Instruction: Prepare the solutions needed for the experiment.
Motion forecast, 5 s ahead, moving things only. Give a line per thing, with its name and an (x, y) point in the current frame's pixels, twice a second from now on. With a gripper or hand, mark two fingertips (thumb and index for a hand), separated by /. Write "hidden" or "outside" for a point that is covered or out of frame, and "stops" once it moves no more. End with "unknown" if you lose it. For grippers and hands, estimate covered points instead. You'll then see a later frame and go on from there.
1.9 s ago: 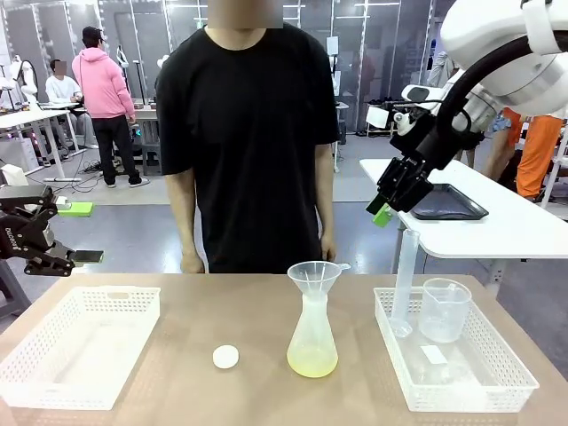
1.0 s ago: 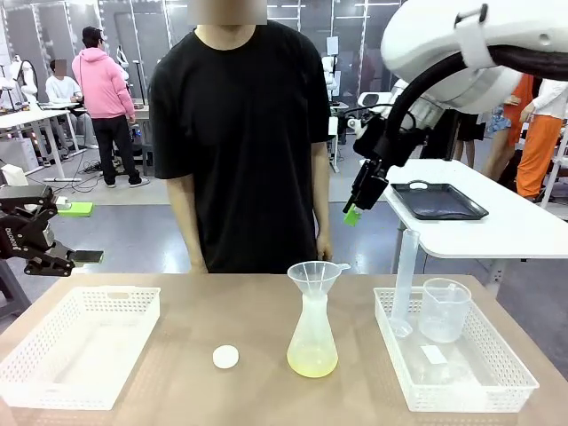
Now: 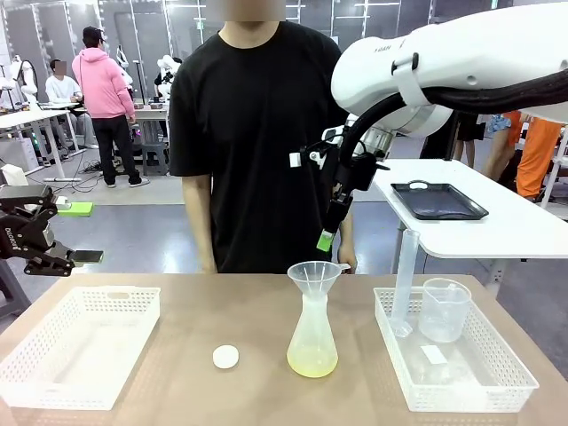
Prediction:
clear plastic funnel: (315, 282) (315, 282) (315, 282) (316, 282) (317, 281) (318, 281) (320, 279) (326, 275) (333, 270) (338, 263) (342, 254)
robot's right gripper: (326, 242)/(321, 248) (320, 261)/(315, 266) (326, 270)/(320, 275) (325, 278)/(322, 280) (321, 277)/(321, 277) (321, 277)/(320, 278) (321, 277)/(320, 278) (321, 277)/(321, 277) (336, 269)/(335, 269) (337, 258)/(337, 258) (345, 247)/(345, 247)

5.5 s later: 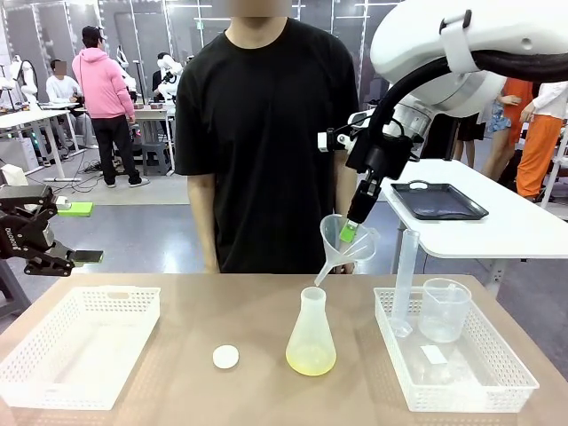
clear plastic funnel: (345, 245) (358, 242) (383, 262) (399, 275) (406, 277) (407, 278) (416, 285) (431, 306) (445, 328) (441, 341) (432, 351)
conical flask with yellow liquid: (311, 335) (311, 335) (311, 335) (311, 335) (311, 335) (311, 335) (309, 332) (299, 316) (289, 300) (286, 289) (285, 280)
hand on the left: (220, 287)/(213, 295) (220, 287)/(213, 295) (221, 287)/(214, 295) (220, 285)/(213, 293) (216, 279)/(210, 288) (216, 279)/(209, 287) (215, 277)/(209, 286) (214, 276)/(208, 284) (212, 274)/(206, 283) (220, 297)/(212, 310) (231, 326)/(219, 345)
hand on the right: (338, 271)/(345, 276) (337, 271)/(344, 276) (337, 272)/(344, 276) (336, 270)/(343, 275) (328, 267)/(336, 273) (317, 268)/(326, 276) (306, 272)/(319, 284) (300, 263)/(307, 281) (293, 254)/(295, 278) (290, 245)/(291, 267) (287, 235)/(290, 255)
robot's right gripper: (344, 238)/(344, 239) (359, 236)/(359, 236) (383, 257)/(383, 257) (399, 271)/(400, 271) (403, 272)/(403, 273) (403, 272)/(403, 273) (413, 275)/(413, 275) (441, 312)/(442, 313) (440, 322)/(443, 326) (441, 314)/(449, 326) (443, 317)/(450, 328)

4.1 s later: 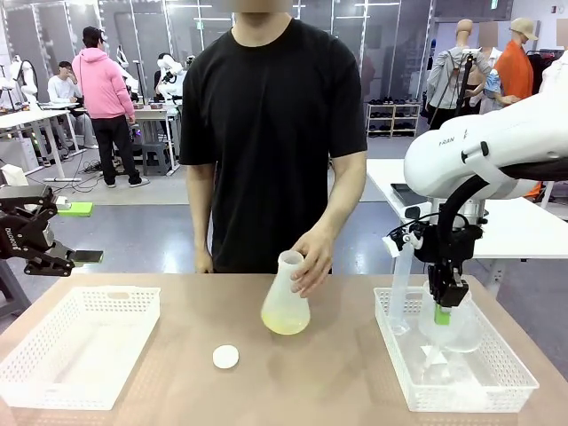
clear plastic funnel: (448, 332) (439, 343) (430, 353) (427, 358) stops
conical flask with yellow liquid: (287, 296) (286, 287) (285, 278) (284, 268) (279, 264) (283, 266) (282, 267) (275, 266) (268, 302) (263, 334) (262, 340)
white screw cap: (225, 357) (225, 357) (225, 357) (242, 313) (276, 224) (278, 227) (280, 228) (277, 229) (267, 260) (261, 293) (260, 299)
hand on the left: (212, 273)/(206, 282) (222, 303)/(213, 317) (233, 332)/(220, 352) (246, 304)/(244, 324) (268, 220)/(274, 231) (276, 218)/(271, 231) (281, 209)/(278, 222) (272, 220)/(276, 235) (269, 251)/(262, 268) (267, 283)/(248, 304) (247, 271)/(245, 278)
hand on the right: (292, 252)/(293, 278) (289, 243)/(291, 265) (287, 234)/(289, 252) (285, 226)/(285, 243) (282, 223)/(278, 240) (283, 223)/(280, 241) (284, 224)/(283, 245) (281, 224)/(280, 246) (303, 238)/(304, 247) (319, 249)/(322, 255) (319, 251)/(323, 257)
robot's right gripper: (441, 323)/(443, 325) (443, 316)/(450, 326) (443, 317)/(450, 328) (443, 317)/(450, 328) (458, 297)/(465, 310) (486, 264)/(492, 281) (483, 260)/(488, 276) (475, 308)/(485, 318) (478, 335)/(496, 334) (465, 338)/(471, 328) (406, 323)/(405, 289)

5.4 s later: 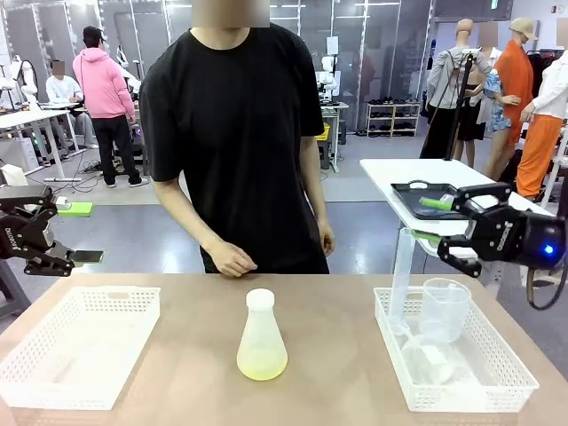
clear graduated cylinder: (401, 281) (401, 281) (401, 281) (401, 281) (400, 281) (400, 226) (389, 176) (399, 162) (415, 167) stops
clear plastic beaker: (444, 311) (444, 311) (444, 311) (444, 310) (443, 310) (436, 246) (418, 198) (424, 177) (438, 184) stops
white perforated basket: (450, 351) (450, 351) (450, 351) (450, 351) (448, 350) (441, 273) (421, 213) (430, 189) (440, 195) stops
hand on the left: (252, 265)/(255, 269) (269, 267)/(271, 273) (302, 270)/(304, 278) (372, 300)/(377, 312) (448, 364)/(458, 379) (436, 287)/(445, 301) (417, 213)/(423, 222) (428, 185)/(432, 194) (437, 185)/(442, 194) (430, 190)/(435, 197) (346, 256)/(342, 264)
hand on the right: (321, 248)/(326, 256) (328, 252)/(331, 257) (343, 249)/(342, 254) (377, 252)/(374, 257) (407, 276)/(416, 283) (408, 224)/(417, 234) (394, 176)/(401, 184) (402, 161)/(410, 167) (417, 169)/(424, 176) (398, 169)/(409, 164) outside
robot's left gripper: (94, 210)/(103, 254) (94, 210)/(103, 254) (94, 210)/(103, 254) (94, 210)/(103, 254) (115, 212)/(122, 248) (157, 242)/(165, 251) (155, 242)/(163, 250) (192, 296)/(206, 272) (192, 300)/(207, 274) (193, 307)/(211, 278) (208, 322)/(229, 290)
robot's right gripper: (413, 230)/(421, 202) (395, 224)/(403, 195) (389, 237)/(395, 208) stops

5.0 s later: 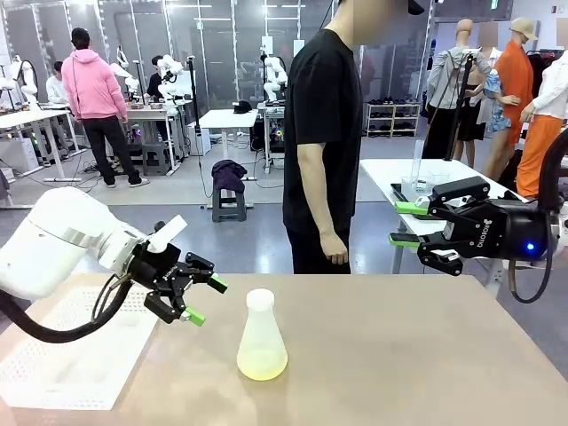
conical flask with yellow liquid: (262, 340) (262, 340) (262, 340) (262, 340) (262, 340) (262, 340) (261, 341) (256, 338) (234, 310) (213, 282) (144, 260)
white screw cap: (260, 299) (260, 299) (260, 299) (260, 299) (260, 299) (260, 299) (260, 300) (254, 296) (233, 265) (212, 235) (138, 212)
hand on the left: (346, 256)/(342, 264) (382, 236)/(380, 244) (407, 216)/(409, 224) (432, 196)/(439, 205) (438, 192)/(445, 201) stops
robot's left gripper: (208, 322)/(229, 290) (222, 329)/(237, 300) (241, 328)/(253, 301) (257, 328)/(266, 302) (265, 330)/(274, 305) (275, 331)/(284, 306) (281, 333)/(288, 313) (285, 325)/(287, 319) (286, 324)/(288, 317) (264, 277)/(269, 271) (157, 207)/(164, 202)

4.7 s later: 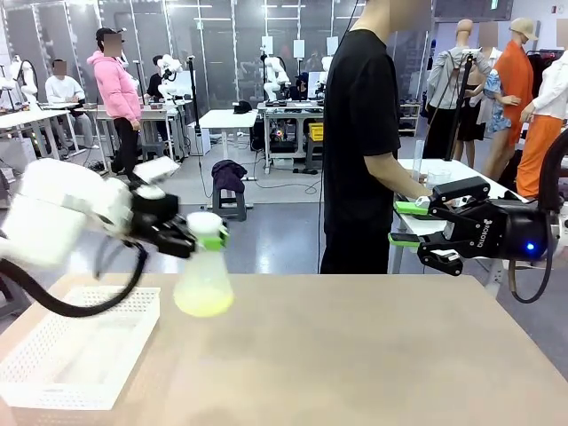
conical flask with yellow liquid: (204, 271) (104, 253) (31, 262) (40, 296) (63, 311) (86, 322) (94, 329) (92, 331) stops
white screw cap: (204, 223) (93, 204) (11, 214) (15, 253) (41, 270) (69, 282) (81, 291) (79, 293) stops
robot's left gripper: (232, 245)/(238, 240) (108, 200)/(114, 194) (41, 234)/(47, 227) (47, 273)/(53, 265) (74, 288)/(80, 281) (97, 301)/(102, 294) (106, 312)/(113, 303) (86, 329)/(106, 304) (65, 335)/(89, 305) stops

